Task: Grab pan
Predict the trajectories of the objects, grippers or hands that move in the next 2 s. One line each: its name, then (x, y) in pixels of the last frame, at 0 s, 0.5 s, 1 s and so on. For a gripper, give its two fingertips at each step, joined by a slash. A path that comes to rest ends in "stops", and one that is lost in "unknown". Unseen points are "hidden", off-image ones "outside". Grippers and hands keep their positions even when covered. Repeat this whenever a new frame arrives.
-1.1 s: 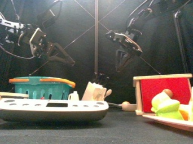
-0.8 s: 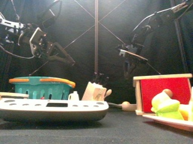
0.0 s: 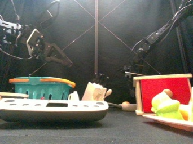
brown egg: (126, 104) (126, 104) (126, 104) (128, 104) (131, 104)
left gripper: (70, 66)/(72, 63) (69, 67)/(71, 65) (68, 68)/(70, 66) stops
right gripper: (135, 97)/(132, 96) (138, 103)/(133, 102) (139, 107)/(134, 105) (138, 107)/(134, 106) (137, 107)/(135, 105)

